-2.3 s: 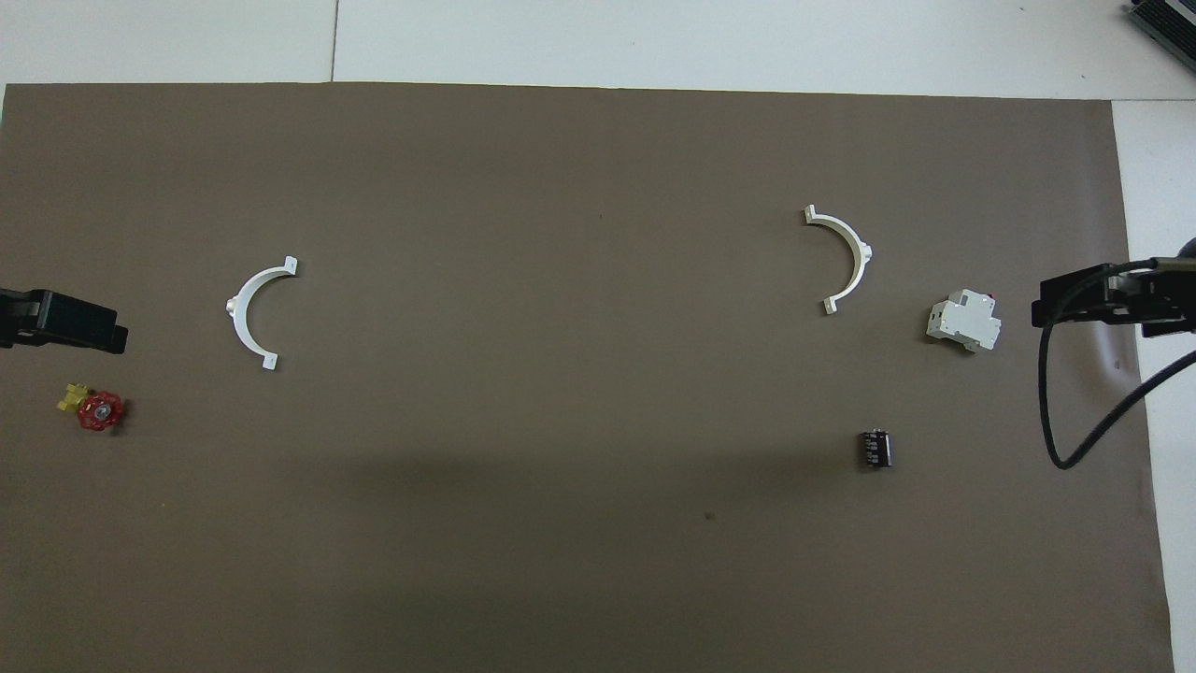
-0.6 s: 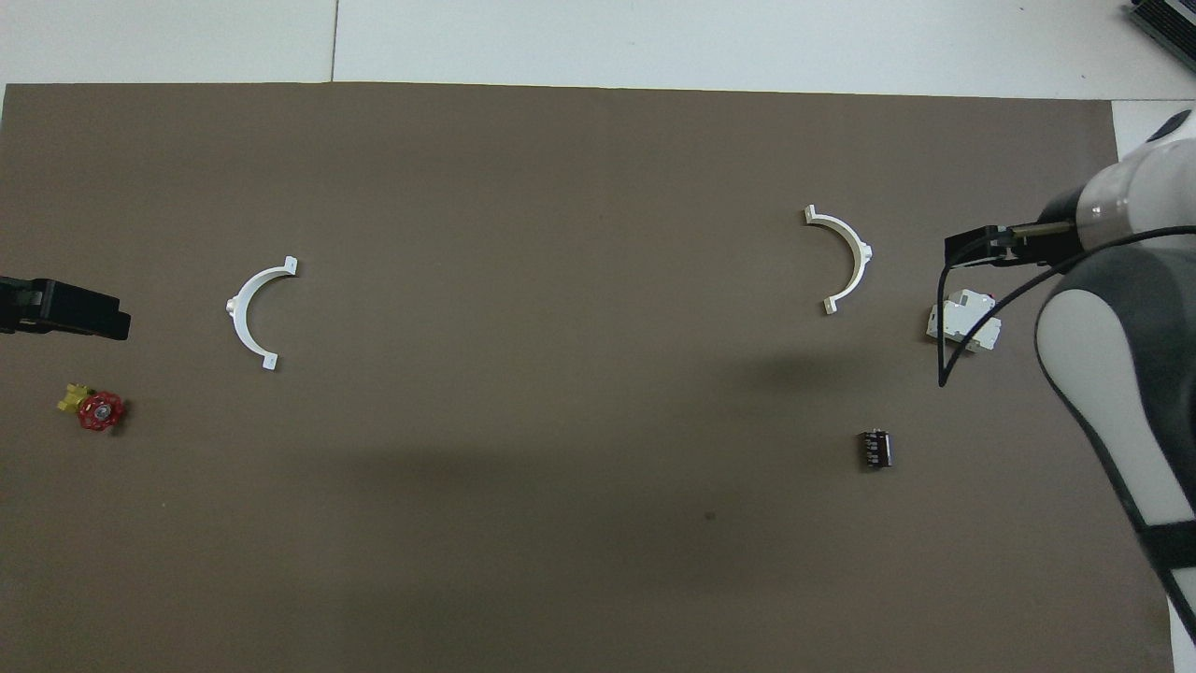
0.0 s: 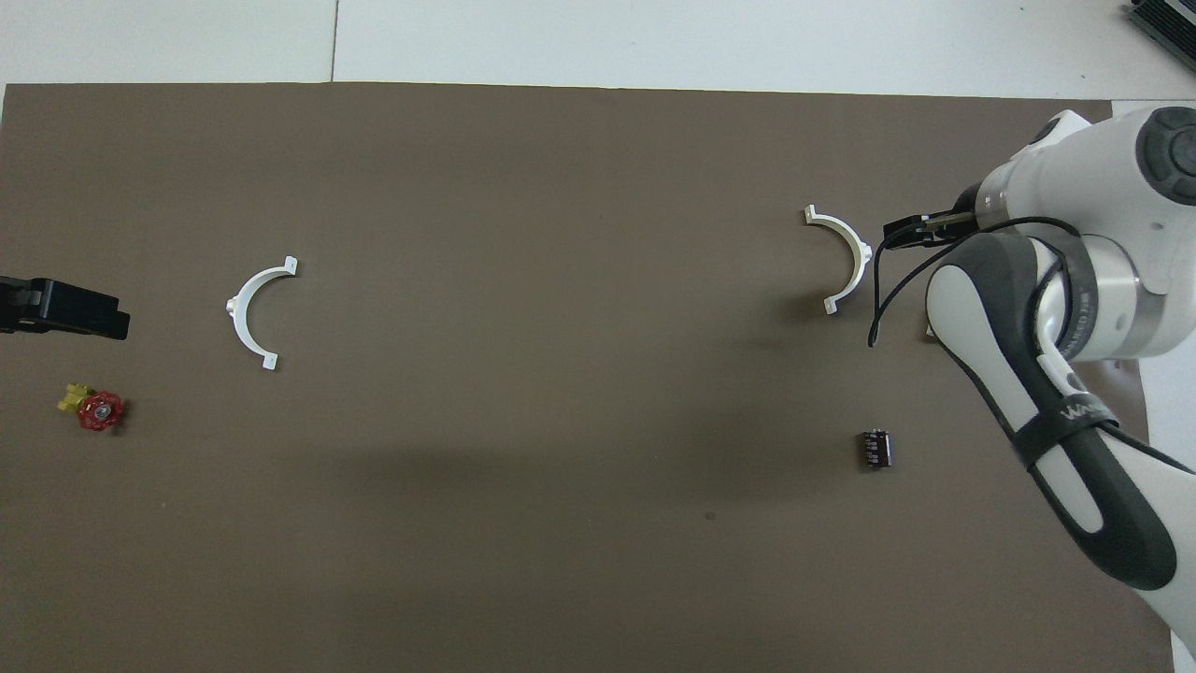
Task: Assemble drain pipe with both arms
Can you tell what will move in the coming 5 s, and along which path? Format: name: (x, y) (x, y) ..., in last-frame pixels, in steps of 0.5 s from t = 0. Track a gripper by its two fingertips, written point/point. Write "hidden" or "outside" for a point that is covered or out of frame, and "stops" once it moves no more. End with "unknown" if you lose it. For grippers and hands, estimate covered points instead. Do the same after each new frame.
white half-ring pipe clamp: (841, 258) (841, 258) (841, 258) (824, 259) (764, 265) (681, 301) (604, 335) (603, 342) stops
robot's left gripper: (115, 325)/(7, 319) (113, 325)/(5, 320) (115, 326)/(8, 321) (114, 326)/(7, 321) (129, 324)/(26, 320) (158, 316)/(62, 313) (201, 311)/(119, 311) (227, 306)/(153, 308) (250, 294)/(181, 294) (261, 293)/(195, 293) (265, 293)/(205, 293)
robot's right gripper: (942, 234)/(874, 245) (893, 242)/(837, 257) (867, 243)/(850, 249) (861, 235)/(848, 240) (767, 262)/(753, 266) (659, 306)/(644, 309) (635, 326)/(621, 328) (628, 335)/(614, 338) (631, 335)/(612, 339) (654, 326)/(593, 339) (769, 262)/(697, 261)

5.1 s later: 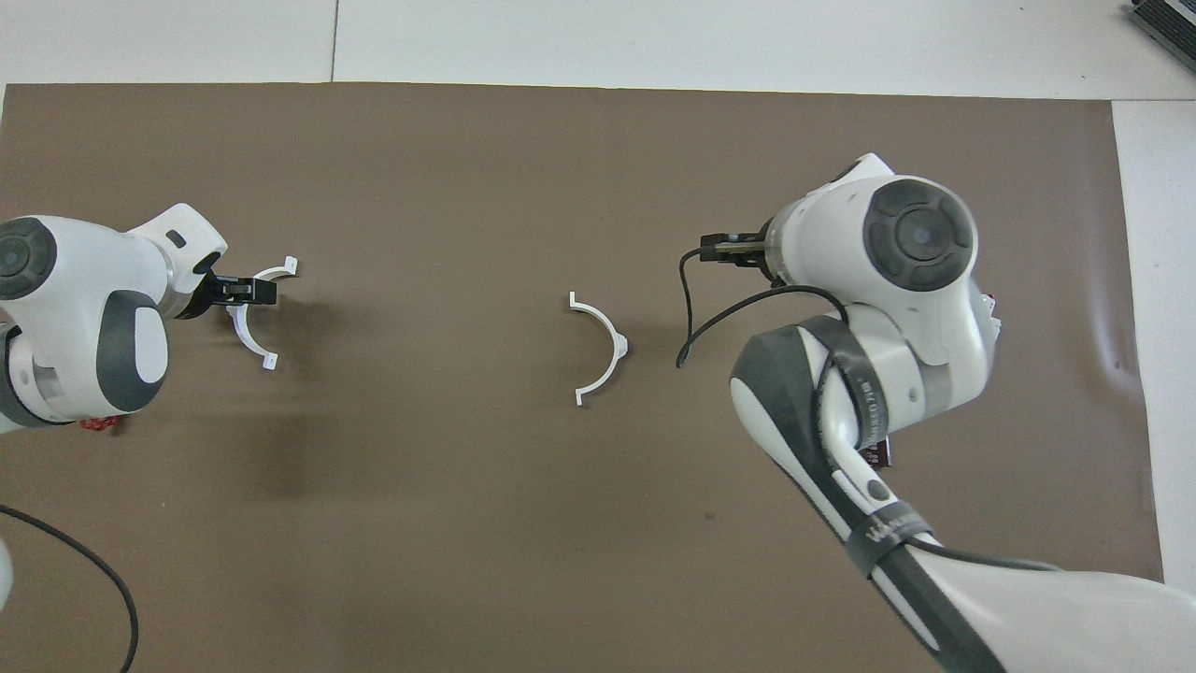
white half-ring pipe clamp: (260, 312) (260, 304) (278, 297) (351, 298) (465, 316) (525, 335) (538, 343) (545, 346) stops
robot's left gripper: (263, 293)/(204, 293) (255, 294)/(206, 294) (239, 293)/(225, 293) (333, 291)/(319, 291) (455, 316)/(441, 316) (507, 332)/(494, 331) (522, 334)/(508, 333) (528, 337)/(514, 336) (532, 342)/(515, 340) (556, 323)/(490, 316) (449, 298)/(372, 299)
robot's right gripper: (811, 252)/(737, 246) (989, 265)/(907, 249) (1155, 317)/(1054, 307) (1180, 330)/(1072, 321) (1173, 333)/(1066, 324) outside/(1098, 337) stops

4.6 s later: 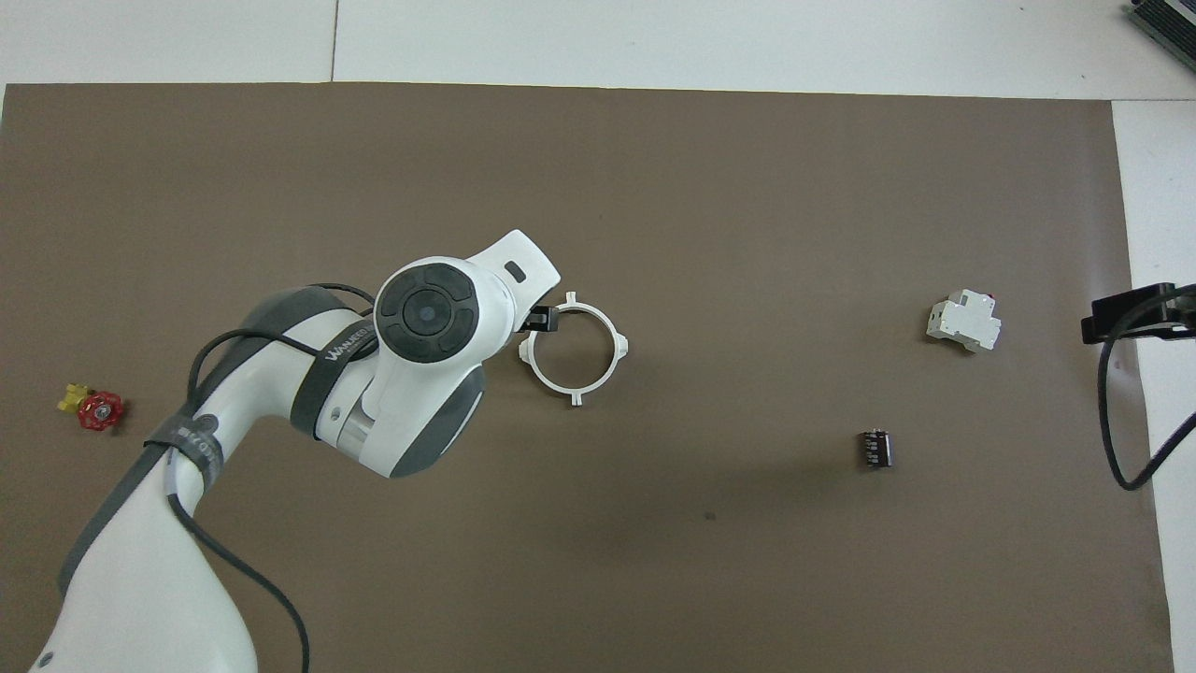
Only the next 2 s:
robot's left gripper: (542, 317)/(473, 312) (419, 299)/(340, 298) (266, 313)/(181, 305) (164, 308)/(64, 301) (99, 313)/outside

